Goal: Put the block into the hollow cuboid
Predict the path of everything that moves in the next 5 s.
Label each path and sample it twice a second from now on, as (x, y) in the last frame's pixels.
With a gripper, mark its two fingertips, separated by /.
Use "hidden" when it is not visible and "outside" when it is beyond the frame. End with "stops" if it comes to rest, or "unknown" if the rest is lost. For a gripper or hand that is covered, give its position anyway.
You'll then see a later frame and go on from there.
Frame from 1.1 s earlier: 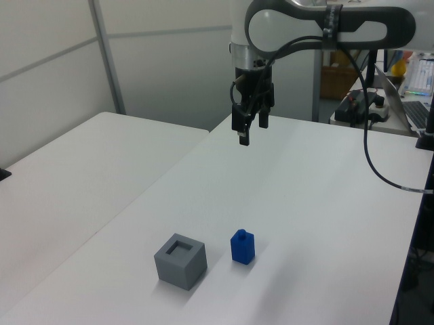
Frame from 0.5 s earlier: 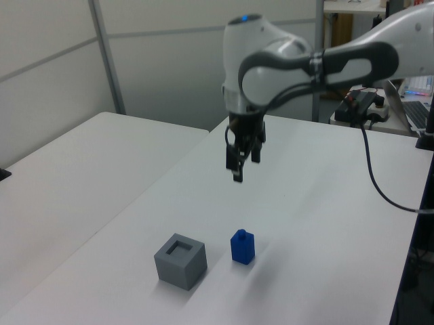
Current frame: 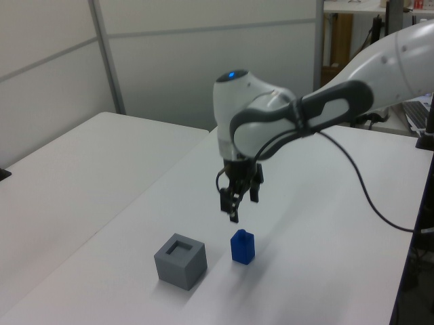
blue block: (243, 247) (243, 247) (243, 237) (236, 215) (205, 207) (183, 237) (176, 235) (177, 240) (177, 243) (177, 244) (182, 244)
gripper: (255, 202)/(236, 221) (253, 230)/(236, 251) (250, 239)/(241, 252) (245, 206)/(235, 217) (211, 199)/(200, 211) (188, 232)/(175, 244) (184, 228)/(171, 240) (184, 230)/(172, 243) (183, 234)/(171, 247) (184, 233)/(172, 246) (190, 235)/(179, 248)

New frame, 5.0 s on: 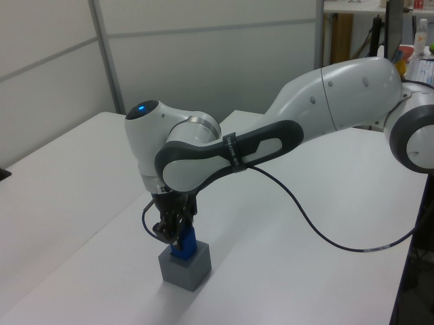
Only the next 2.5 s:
gripper: (190, 235)/(179, 248) (192, 221)/(173, 245) (223, 164)/(201, 186) (271, 114)/(252, 131) (276, 113)/(257, 128) (276, 116)/(257, 131)

